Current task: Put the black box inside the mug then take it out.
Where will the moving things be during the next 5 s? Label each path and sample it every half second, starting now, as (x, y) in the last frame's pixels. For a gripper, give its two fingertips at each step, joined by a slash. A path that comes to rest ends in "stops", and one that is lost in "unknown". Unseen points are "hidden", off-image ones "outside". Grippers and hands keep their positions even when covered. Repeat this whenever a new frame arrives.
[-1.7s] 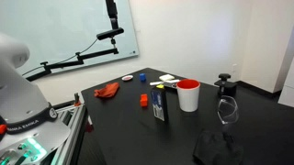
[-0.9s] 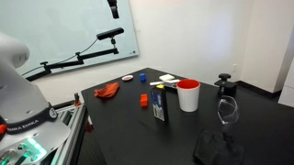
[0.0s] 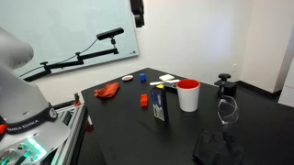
gripper: (140, 27)/(142, 26) (158, 36)/(156, 35) (154, 38)/(148, 38) (154, 55)/(142, 57) (170, 64)/(149, 67) (182, 69)/(159, 72) (170, 71)/(150, 69) (171, 76)/(152, 75) (168, 78)/(151, 76) (168, 84)/(151, 81) (169, 88)/(152, 84)

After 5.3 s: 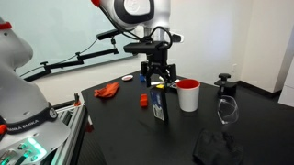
black box with blue label: (159, 104) (159, 104) (159, 104) (156, 88) (153, 71) (161, 61) (177, 56) (185, 56) (187, 58) (189, 72) (188, 91)
gripper: (167, 92)/(150, 87) (166, 97)/(149, 92) (165, 100)/(150, 95) (165, 99)/(154, 96) (159, 74)/(148, 73) (165, 40)/(153, 42) (185, 47)/(173, 46) (192, 50)/(179, 50) (194, 52)/(181, 51) (195, 52)/(182, 51) (200, 47)/(178, 46)

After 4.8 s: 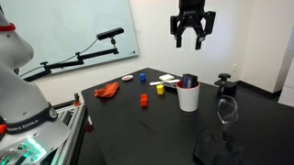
gripper: (197, 50)/(180, 48) (200, 47)/(178, 46) (198, 51)/(176, 49) (193, 69)/(173, 64) (192, 76)/(173, 71) (192, 80)/(173, 74) (192, 82)/(172, 77) (192, 84)/(173, 78) (189, 87)/(174, 79) (193, 85)/(179, 78) (195, 84)/(181, 77)

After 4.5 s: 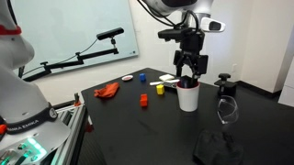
black box with blue label: (187, 92) (187, 92) (187, 92) (187, 90) (179, 71) (164, 66) (159, 81) (160, 88) (160, 93) stops
gripper: (194, 85)/(179, 78) (195, 84)/(181, 77) (194, 86)/(180, 79) (191, 87)/(182, 83) (181, 63)/(172, 60) (163, 53)/(155, 51) (160, 75)/(152, 73) (162, 82)/(154, 80) (165, 81)/(152, 77) (166, 80)/(153, 77) (163, 51)/(150, 51)

